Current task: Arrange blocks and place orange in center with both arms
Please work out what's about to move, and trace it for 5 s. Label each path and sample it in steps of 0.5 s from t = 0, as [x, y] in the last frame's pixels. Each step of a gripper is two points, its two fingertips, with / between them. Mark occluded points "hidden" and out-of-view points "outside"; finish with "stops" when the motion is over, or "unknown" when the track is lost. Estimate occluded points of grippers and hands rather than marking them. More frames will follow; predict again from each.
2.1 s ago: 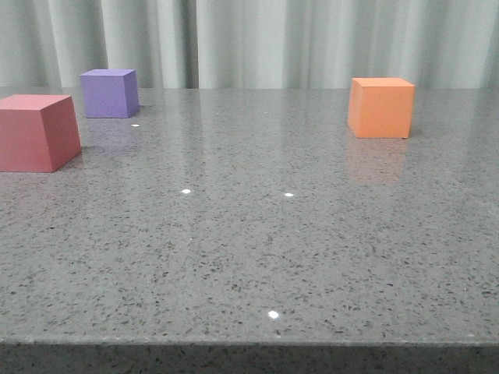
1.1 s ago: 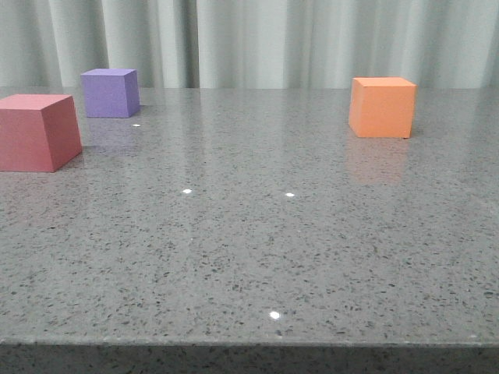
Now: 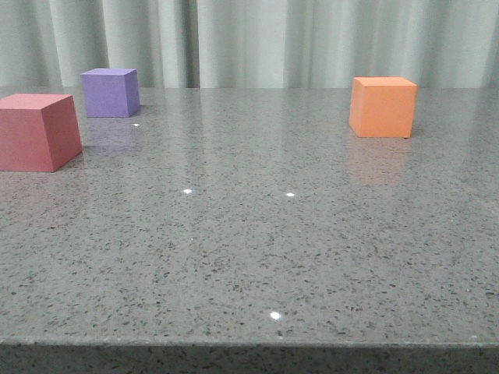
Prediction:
orange block: [383, 107] [382, 107] [383, 107] [372, 97] [342, 88] [241, 93] [211, 104] [206, 108] stops
right gripper: outside outside [356, 70]/[426, 76] [346, 71]/[407, 72] [315, 73]/[369, 72] [214, 77]/[266, 83] [183, 88]/[236, 96] outside outside outside outside

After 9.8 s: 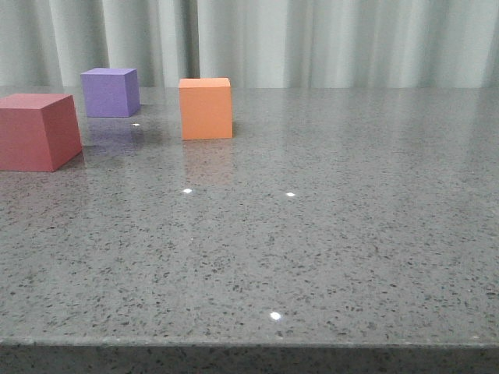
orange block: [205, 109] [205, 109] [204, 108] [201, 104] [186, 90] [122, 35] [58, 22] [63, 72] [73, 97] [78, 107] [78, 107]
left gripper: outside outside [166, 64]/[237, 62] [171, 84]/[232, 85] [174, 100]/[228, 104] outside [27, 16]/[89, 25] [31, 66]/[93, 76] [43, 90]/[102, 100] [46, 94]/[107, 102] [37, 73]/[112, 72]

